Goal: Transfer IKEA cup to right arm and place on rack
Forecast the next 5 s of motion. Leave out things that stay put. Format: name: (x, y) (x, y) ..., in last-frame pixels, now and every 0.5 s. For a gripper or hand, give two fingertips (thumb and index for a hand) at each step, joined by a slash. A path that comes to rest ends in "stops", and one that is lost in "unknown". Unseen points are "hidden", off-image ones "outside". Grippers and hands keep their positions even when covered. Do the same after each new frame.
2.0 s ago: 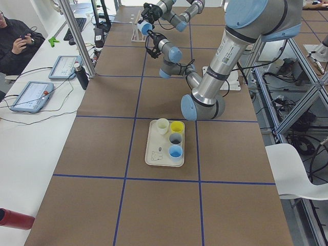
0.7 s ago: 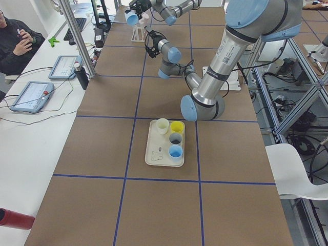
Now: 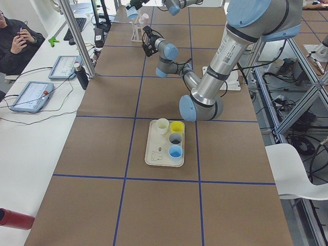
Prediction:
light blue cup: (132, 13) (136, 12) (139, 11) (142, 10) (142, 11) (142, 12) (142, 12) (143, 13) (143, 14) (143, 17) (143, 22)
black handheld controller: (22, 35) (21, 36) (20, 38) stops
hand on the right: (24, 30)/(18, 33) (23, 32)/(17, 34) (23, 33)/(16, 35) (22, 35)/(16, 36) (23, 36)/(17, 38) stops
robot's left gripper: (148, 42)/(144, 30) (147, 45)/(143, 32) (148, 47)/(145, 34) (149, 49)/(146, 36) stops
robot's right gripper: (131, 6)/(134, 7) (137, 5)/(140, 2) (140, 10)/(142, 6) (140, 14)/(142, 9) (140, 16)/(142, 11) stops

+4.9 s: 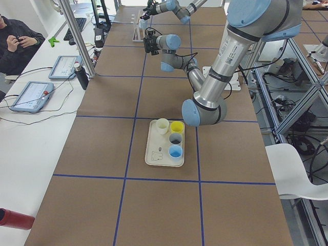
black handheld controller: (20, 40) (22, 38) (23, 36) (25, 35) (25, 35) (25, 35) (25, 35) (24, 35) (22, 35) stops
hand on the right: (25, 37)/(19, 38) (25, 35)/(20, 38) (25, 33)/(20, 37) (25, 32)/(21, 36) (26, 31)/(21, 34) (27, 30)/(22, 33) (27, 28)/(22, 32) (27, 28)/(22, 32) (27, 30)/(22, 34) (27, 31)/(22, 35) (27, 33)/(22, 36)
robot's left gripper: (149, 50)/(147, 37) (149, 50)/(147, 36) (152, 54)/(151, 40) (155, 72)/(156, 58) (158, 97)/(161, 84) (159, 113)/(165, 101) (159, 124)/(167, 113) (159, 130)/(166, 120) (158, 131)/(165, 123) (158, 131)/(163, 124) (158, 131)/(161, 126)
robot's right gripper: (141, 18)/(143, 11) (140, 17)/(143, 10) (142, 10)/(144, 5) (147, 10)/(148, 8) (149, 12)/(150, 14) (150, 16)/(152, 19) (151, 18)/(153, 21) stops

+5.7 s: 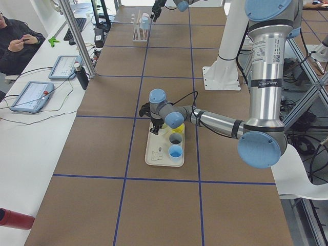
cream cup: (162, 127) (162, 127) (162, 127) (162, 127) (162, 124) (154, 113) (138, 96) (131, 79) (132, 63) (133, 48) (134, 37)
robot's left gripper: (157, 134)/(160, 130) (157, 131)/(160, 127) (157, 130)/(160, 127) (157, 130)/(159, 127) (158, 127)/(158, 127) (151, 123)/(151, 122) (134, 104)/(134, 104) (134, 78)/(134, 78) (139, 63)/(139, 63) (139, 47)/(139, 47) (138, 43)/(137, 42)
robot's right gripper: (152, 20)/(154, 23) (152, 20)/(154, 23) (152, 20)/(154, 23) (152, 20)/(154, 23) (152, 20)/(154, 23) (152, 19)/(154, 23) (152, 19)/(154, 22) (150, 17)/(153, 22) (146, 14)/(149, 19) (142, 11)/(146, 19) (143, 14)/(146, 24)

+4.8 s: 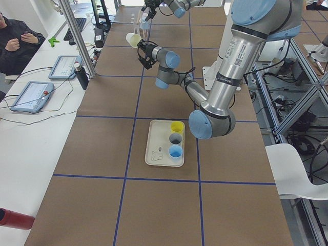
cream cup: (134, 39) (134, 35) (135, 31) (137, 28) (141, 28) (143, 27) (144, 26) (145, 25) (144, 24) (144, 24) (143, 22)
black handheld controller: (23, 38) (23, 37) (24, 36) (25, 38) (26, 41) (27, 41) stops
hand on the right: (27, 33)/(21, 36) (27, 33)/(22, 36) (28, 33)/(23, 36) (28, 35)/(23, 39) (28, 38)/(23, 44) (29, 38)/(24, 44) (30, 38)/(25, 45) (30, 39)/(25, 46) (30, 39)/(26, 47) stops
robot's left gripper: (139, 45)/(138, 45) (137, 40)/(137, 39) (139, 35)/(139, 35) (143, 33)/(143, 33) (147, 32)/(147, 32) (148, 31)/(148, 30) (149, 30)/(149, 30) (150, 30)/(150, 30) (150, 30)/(150, 29) (153, 33)/(147, 28) (154, 35)/(147, 27)
robot's right gripper: (143, 12)/(146, 21) (143, 16)/(146, 26) (141, 17)/(144, 29) (139, 19)/(143, 30) (139, 19)/(143, 30) (139, 20)/(143, 31) (139, 20)/(143, 31) (139, 20)/(143, 31) (139, 23)/(141, 30) (137, 22)/(140, 29) (134, 19)/(136, 26)

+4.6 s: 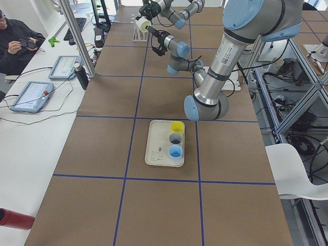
cream cup: (143, 24) (142, 21) (141, 19) (141, 16) (142, 16) (143, 15) (144, 16) (144, 18) (144, 19) stops
black handheld controller: (28, 44) (28, 43) (28, 42) (28, 42) (29, 43) (30, 45) (31, 59) (32, 74) (32, 78) stops
hand on the left: (19, 42)/(21, 45) (21, 43)/(24, 46) (23, 44)/(26, 47) (25, 45)/(28, 48) (25, 46)/(29, 49) (25, 48)/(30, 50) (25, 59)/(29, 63) (26, 71)/(28, 77) outside outside outside
hand on the right: (30, 38)/(27, 48) (32, 37)/(29, 46) (33, 37)/(30, 44) (34, 37)/(31, 43) (34, 37)/(32, 45) (34, 38)/(32, 46) (30, 43)/(29, 51) (26, 48)/(25, 56) outside outside outside
robot's left gripper: (154, 34)/(147, 27) (154, 35)/(147, 27) (151, 41)/(147, 30) (150, 46)/(147, 33) (152, 50)/(150, 36) (153, 53)/(151, 39) stops
robot's right gripper: (137, 20)/(139, 28) (133, 19)/(135, 26) (132, 19)/(134, 20) (136, 14)/(139, 12) (140, 14)/(143, 10) (140, 16)/(143, 12) (141, 19)/(143, 15) (140, 21)/(143, 16) stops

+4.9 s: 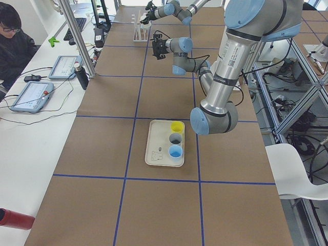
robot's left gripper: (153, 54)/(151, 41) (153, 54)/(151, 41) (153, 53)/(151, 40) (149, 59)/(148, 44) (149, 86)/(151, 72) (159, 122)/(164, 108) (164, 148)/(171, 135) (165, 163)/(172, 150) (165, 165)/(172, 152) stops
robot's right gripper: (141, 23)/(144, 18) (142, 24)/(145, 17) (141, 24)/(145, 17) (143, 17)/(146, 12) (145, 19)/(147, 16) (148, 20)/(150, 19) (150, 23)/(153, 22) stops

